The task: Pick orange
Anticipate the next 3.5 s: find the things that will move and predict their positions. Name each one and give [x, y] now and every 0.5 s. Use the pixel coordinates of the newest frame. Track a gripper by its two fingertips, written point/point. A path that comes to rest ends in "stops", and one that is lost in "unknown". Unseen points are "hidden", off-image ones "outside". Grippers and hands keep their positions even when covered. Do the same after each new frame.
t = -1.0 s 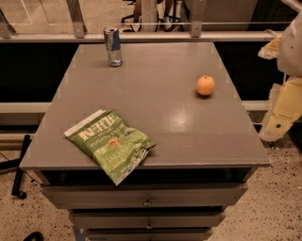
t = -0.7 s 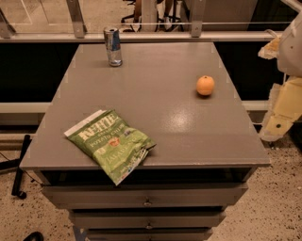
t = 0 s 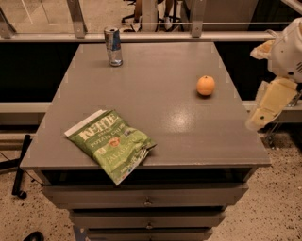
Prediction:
robot gripper: [251, 126]/[252, 54] [235, 116]/[245, 56] [219, 109]/[235, 61] [209, 103]/[227, 61] [201, 102]/[220, 63] [198, 97]/[211, 71] [199, 91]/[207, 73] [199, 88]/[208, 72]

